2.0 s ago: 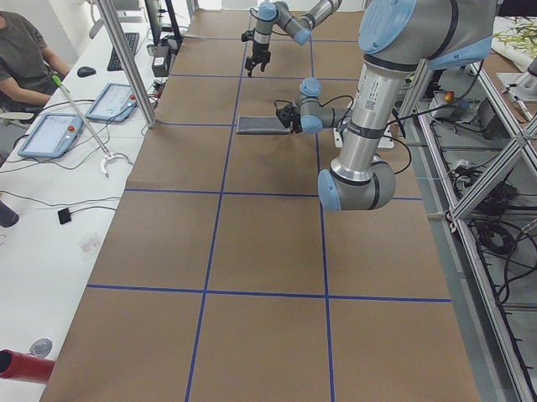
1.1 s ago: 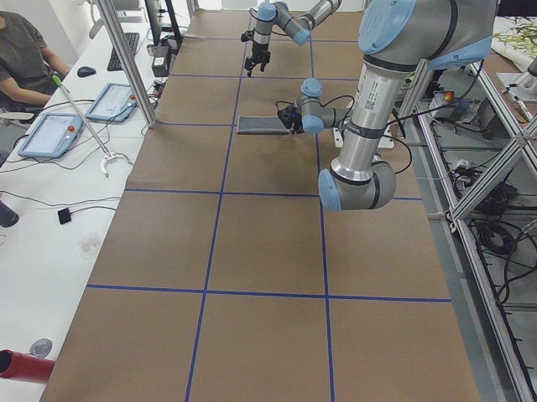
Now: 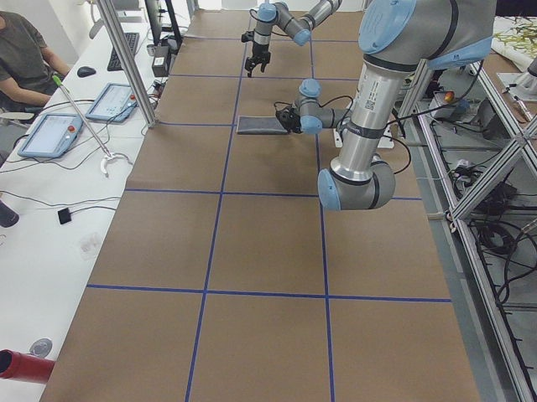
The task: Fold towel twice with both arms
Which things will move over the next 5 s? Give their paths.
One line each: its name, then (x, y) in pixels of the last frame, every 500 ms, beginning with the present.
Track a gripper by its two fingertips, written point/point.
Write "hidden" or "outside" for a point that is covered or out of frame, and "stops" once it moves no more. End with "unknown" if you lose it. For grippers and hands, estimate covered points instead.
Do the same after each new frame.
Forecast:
grey and pink towel: (263, 126) (260, 125) (258, 124) (255, 124) (252, 124) stops
robot's left gripper: (289, 131)/(289, 131) (289, 128)/(289, 128) (279, 119)/(279, 119) (257, 112)/(257, 112) (242, 116)/(242, 116) (240, 119)/(240, 119) (238, 124)/(233, 118) (243, 128)/(231, 114) (246, 125)/(234, 111) (247, 121)/(236, 107) (246, 121)/(235, 107)

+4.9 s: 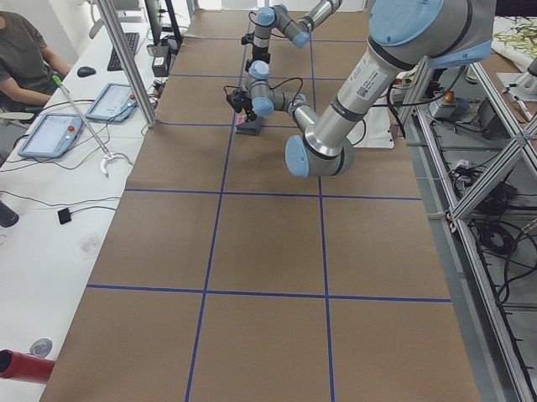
robot's left gripper: (246, 121)/(235, 107) (245, 125)/(234, 112) (245, 128)/(234, 115) (248, 133)/(237, 120) (250, 130)/(238, 117) (253, 128)/(241, 114) (254, 131)/(242, 118) (255, 132)/(243, 120) (256, 134)/(244, 121) (259, 133)/(246, 121) (263, 133)/(251, 121)

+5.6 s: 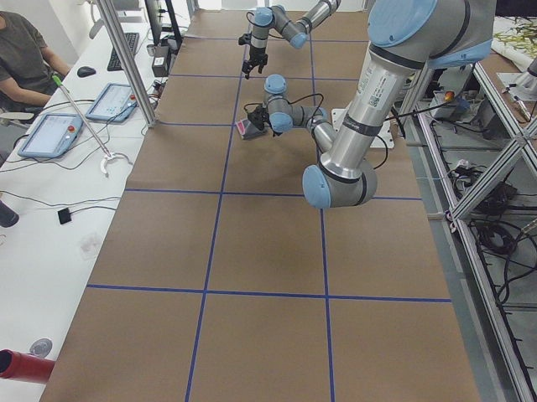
robot's right gripper: (248, 80)/(260, 75) (241, 91)/(252, 87) (233, 104)/(243, 101) (235, 113)/(240, 107) (236, 118)/(240, 114) (235, 121)/(240, 118) (234, 122)/(239, 119) (236, 124)/(240, 121) stops

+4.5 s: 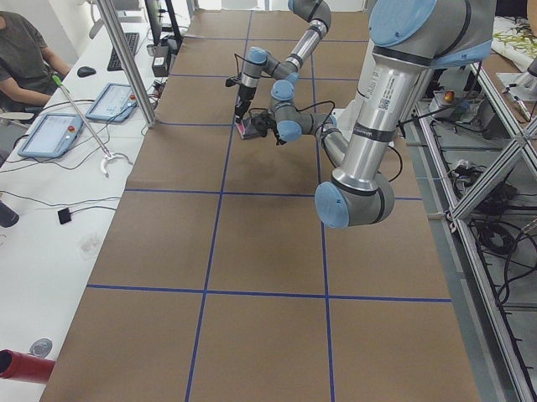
robot's left gripper: (277, 144)/(266, 129) (278, 143)/(266, 129) (277, 143)/(266, 128) (277, 143)/(266, 129) (277, 144)/(266, 129) (277, 144)/(266, 129) (277, 144)/(266, 129) (268, 140)/(256, 124) (250, 151)/(242, 132) (238, 192)/(238, 170) (236, 238)/(244, 217)
robot's right gripper: (237, 124)/(240, 122) (239, 122)/(239, 122) (239, 120)/(239, 120) (237, 119)/(237, 119) (234, 120)/(234, 120) (232, 121)/(232, 121) (228, 122)/(233, 119) (224, 110)/(232, 105) (231, 81)/(238, 75) (241, 50)/(244, 44) (254, 29)/(254, 22)

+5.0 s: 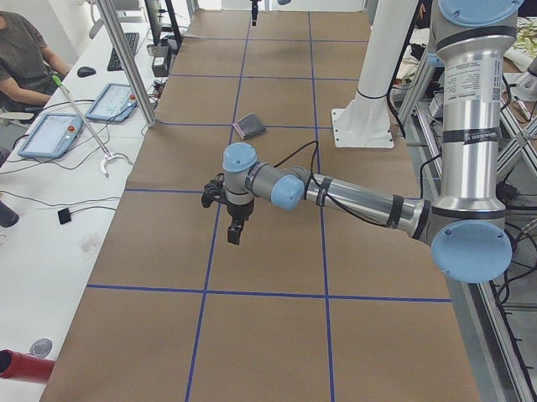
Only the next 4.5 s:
robot's left gripper: (236, 240)/(245, 218) (238, 258)/(246, 234) (242, 263)/(248, 237) (241, 266)/(247, 239) (239, 261)/(245, 235) (242, 257)/(248, 230) (243, 259)/(249, 233) (243, 270)/(247, 242) (243, 274)/(247, 246) (243, 276)/(247, 248)
robot's right gripper: (254, 29)/(254, 22) (263, 20)/(262, 14) (264, 20)/(263, 13) (266, 20)/(265, 14) (267, 21)/(266, 15) (268, 21)/(267, 15) (268, 20)/(267, 14) stops

